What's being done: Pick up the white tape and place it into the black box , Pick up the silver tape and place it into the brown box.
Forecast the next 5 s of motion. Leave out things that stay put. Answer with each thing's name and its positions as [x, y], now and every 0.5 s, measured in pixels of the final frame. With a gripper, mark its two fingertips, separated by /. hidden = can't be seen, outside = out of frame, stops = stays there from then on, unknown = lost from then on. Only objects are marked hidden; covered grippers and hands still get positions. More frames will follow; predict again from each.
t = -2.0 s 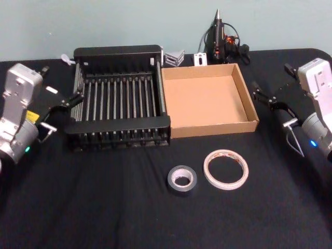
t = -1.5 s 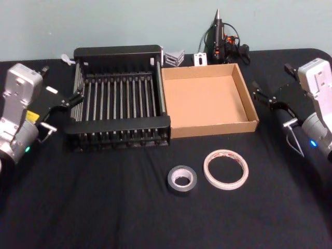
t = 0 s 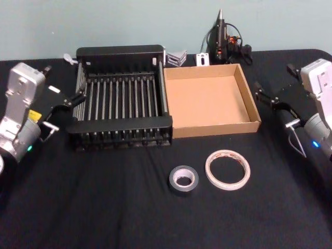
right gripper: [257, 85]/[289, 66] [257, 86]/[289, 68] [254, 99]/[287, 81] [249, 133]/[280, 116] [244, 156]/[274, 138] [240, 169]/[268, 151] [232, 171]/[258, 153] [226, 170]/[252, 152] [224, 171]/[251, 153] [225, 171]/[250, 154] [230, 167]/[247, 156]

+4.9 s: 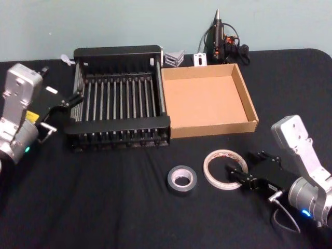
white tape roll: [226, 170] [226, 170] [228, 171] [226, 156] [220, 117] [213, 79] [176, 56] [136, 58] [127, 77] [131, 92] [133, 103]
right gripper: [228, 168]/[248, 156] [235, 163]/[242, 158] [238, 160]/[243, 156] [237, 143]/[241, 139] [232, 105]/[236, 101] [227, 67]/[231, 62] [189, 43]/[194, 38] [148, 44]/[152, 39] [137, 61]/[142, 56] [135, 65]/[142, 58] [131, 69]/[144, 56]

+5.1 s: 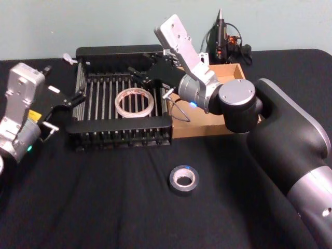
right gripper: [129, 70]/[145, 55] [125, 74]/[149, 53] [125, 72]/[150, 52] [158, 79]/[184, 58] [192, 86]/[219, 64] [195, 126]/[219, 103] [190, 157]/[212, 131] [183, 170]/[204, 142] [180, 174]/[200, 145] [179, 175]/[199, 146] [178, 176]/[197, 148]

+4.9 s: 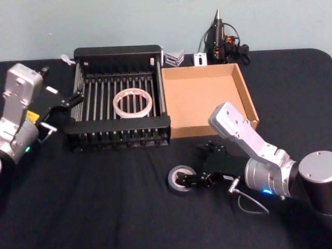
silver tape roll: [182, 181] [182, 181] [182, 181] [185, 178] [187, 169] [188, 157] [188, 145] [193, 99] [198, 66] [197, 79] [198, 88]
right gripper: [178, 176]/[197, 147] [177, 176]/[197, 148] [178, 175]/[197, 149] [185, 169]/[195, 155] [189, 160]/[194, 152] [191, 148]/[196, 140] [192, 135]/[197, 128] [200, 93]/[205, 85] [205, 62]/[211, 54] [202, 75]/[209, 68] [202, 81]/[210, 75]

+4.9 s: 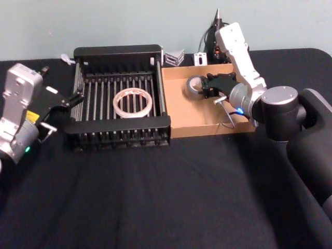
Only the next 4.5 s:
right gripper: [202, 81]/[209, 76] [199, 81]/[212, 74] [195, 82]/[216, 72] [191, 83]/[219, 70] [197, 73]/[226, 61] [215, 65]/[248, 53] [219, 76]/[253, 62] stops

